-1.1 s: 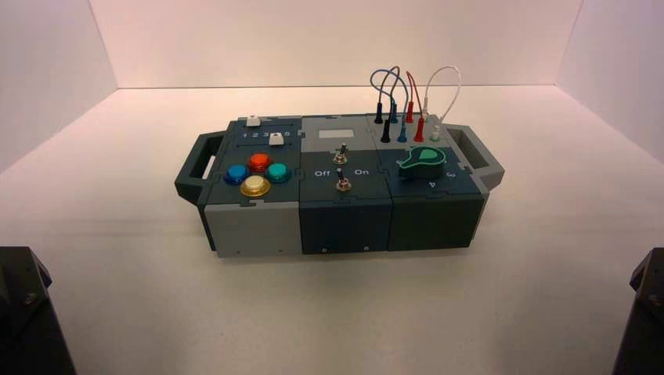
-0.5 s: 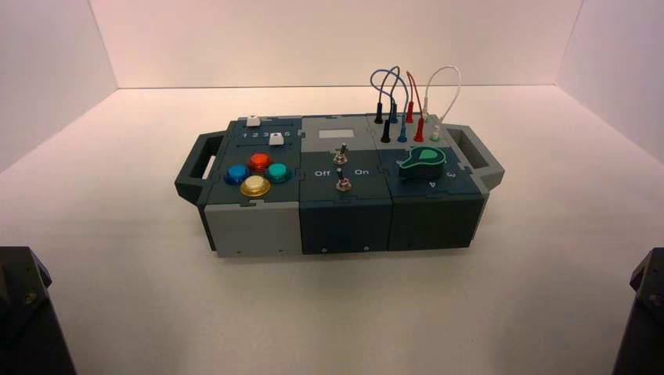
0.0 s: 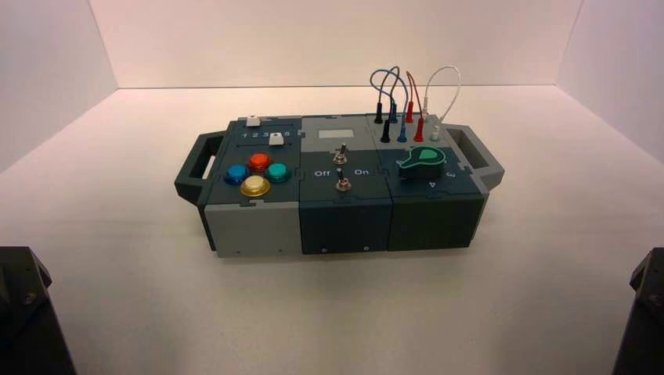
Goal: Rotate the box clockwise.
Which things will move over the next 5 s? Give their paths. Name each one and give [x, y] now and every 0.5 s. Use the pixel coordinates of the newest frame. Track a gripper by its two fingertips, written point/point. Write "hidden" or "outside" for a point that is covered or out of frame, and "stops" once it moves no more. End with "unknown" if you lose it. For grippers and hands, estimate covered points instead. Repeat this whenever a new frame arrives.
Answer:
control box with buttons and wires: [340, 183] [340, 183] [340, 183] [340, 183] [340, 183] [340, 183] [341, 185] [343, 188] [344, 190] [349, 191] [352, 193]
robot's left gripper: outside outside [190, 0]/outside [232, 125]/[233, 125] [231, 203]/[231, 203] [260, 228]/[260, 229] [255, 258]/[255, 259] [230, 229]/[230, 229] [227, 224]/[227, 225] [224, 213]/[224, 213] [232, 185]/[232, 185]
robot's right gripper: outside outside outside outside [418, 53]/[419, 53] [403, 86]/[404, 86] [398, 131]/[399, 131] [394, 131]/[395, 131] [406, 142]/[407, 142] [413, 146]/[413, 146] [420, 161]/[420, 161]

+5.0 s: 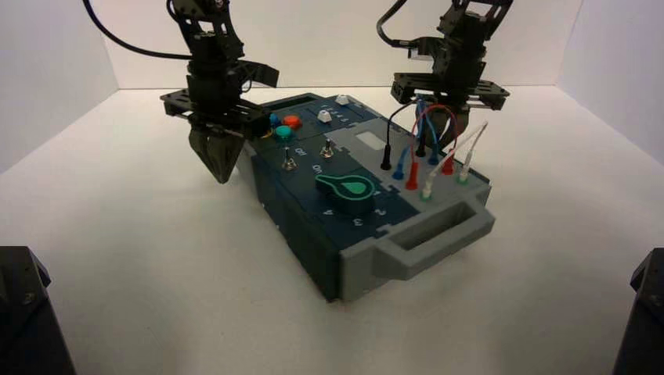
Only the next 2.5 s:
control box with buttons and wires: [352, 193] [348, 194] [340, 195] stops
robot's left gripper: [232, 185]/[232, 185] [242, 168]/[243, 168] [241, 150]/[242, 150] [234, 112]/[235, 112] [219, 78]/[220, 79] outside
robot's right gripper: [420, 161]/[420, 161] [416, 174]/[416, 174] [416, 177]/[416, 177] [415, 150]/[416, 150] [425, 122]/[426, 122] [453, 37]/[454, 38]

